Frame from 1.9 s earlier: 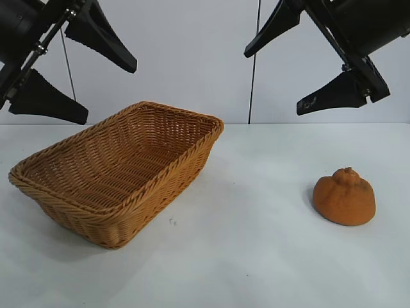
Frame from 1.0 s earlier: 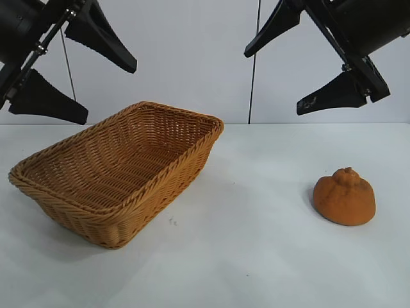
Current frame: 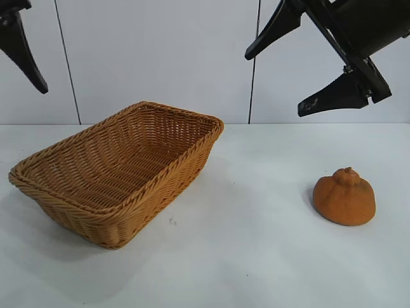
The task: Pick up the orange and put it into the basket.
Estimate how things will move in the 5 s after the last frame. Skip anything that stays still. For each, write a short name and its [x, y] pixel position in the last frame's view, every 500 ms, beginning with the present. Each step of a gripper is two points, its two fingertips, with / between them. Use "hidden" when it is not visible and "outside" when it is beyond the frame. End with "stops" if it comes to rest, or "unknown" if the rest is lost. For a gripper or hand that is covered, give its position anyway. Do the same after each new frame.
wicker basket: [117, 173] [117, 173] [117, 173] [117, 173] [130, 154] [145, 118] [168, 144] [179, 178] [179, 186] stops
left gripper: [45, 92]/[0, 128] [65, 106]/[0, 144] [83, 169]/[20, 213] [96, 199]/[43, 242] [72, 179]/[59, 205] [68, 144]/[56, 151] [86, 152]/[71, 155] [99, 182]/[83, 182] [84, 164]/[64, 165] [44, 118]/[20, 122] [14, 97]/[0, 103]
right gripper: [247, 57]/[299, 113] [247, 57]/[299, 113] [247, 58]/[299, 114] [246, 60]/[299, 116] [246, 61]/[299, 117] [247, 63]/[300, 119] [247, 64]/[300, 119] [246, 65]/[300, 121] [246, 66]/[300, 121] [247, 68]/[302, 123] [248, 70]/[303, 124]

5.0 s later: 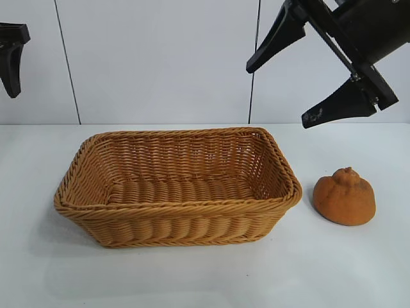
orange with knobby top: [344, 198] [344, 198] [344, 198] [344, 198] [344, 198] [344, 198] [348, 185] [356, 154] [316, 123] [249, 92] [191, 96]
right gripper: [248, 70]/[303, 124] [249, 70]/[305, 123] [250, 71]/[306, 122] [271, 67]/[332, 107] [299, 106]/[364, 136] [328, 145]/[396, 165] [333, 173]/[388, 186] [352, 148]/[381, 148] [316, 120]/[336, 114] [249, 90]/[270, 81] [190, 96]/[211, 87]

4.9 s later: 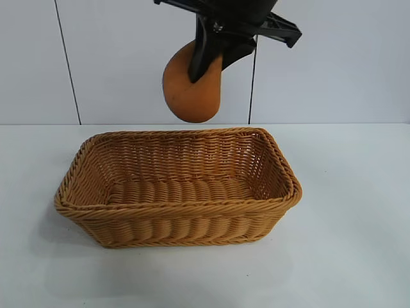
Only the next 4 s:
orange with knobby top: [193, 81] [185, 144] [182, 184] stops
right gripper: [192, 81]/[213, 71] [183, 143]/[205, 135] [177, 167]/[213, 163] [185, 109]/[234, 105] [267, 80]/[316, 77] [364, 70]/[409, 68] outside outside outside

